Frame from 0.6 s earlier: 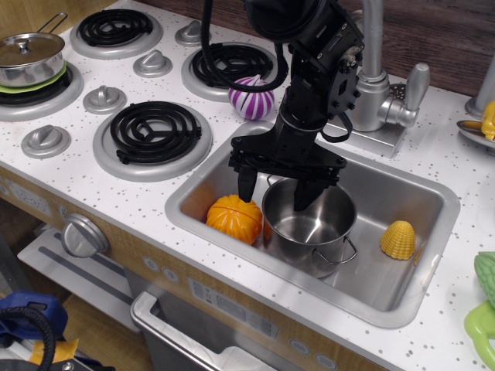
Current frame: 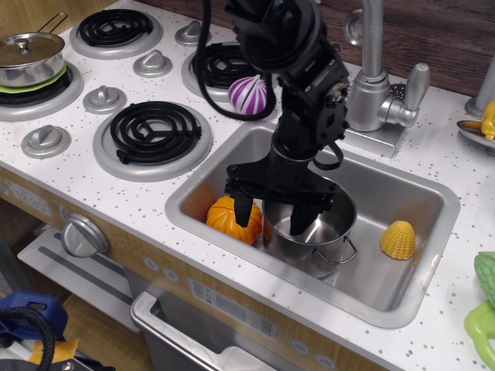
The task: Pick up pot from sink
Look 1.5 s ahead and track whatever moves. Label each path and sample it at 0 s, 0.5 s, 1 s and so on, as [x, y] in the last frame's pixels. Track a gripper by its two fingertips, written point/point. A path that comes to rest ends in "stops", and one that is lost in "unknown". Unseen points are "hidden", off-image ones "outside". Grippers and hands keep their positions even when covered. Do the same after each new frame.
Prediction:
stainless steel pot: [308, 226] [306, 225] [303, 223] [296, 189]
black robot gripper: [242, 226]/[295, 235] [248, 221]/[284, 225] [264, 200]/[274, 201] [271, 159]/[283, 161]

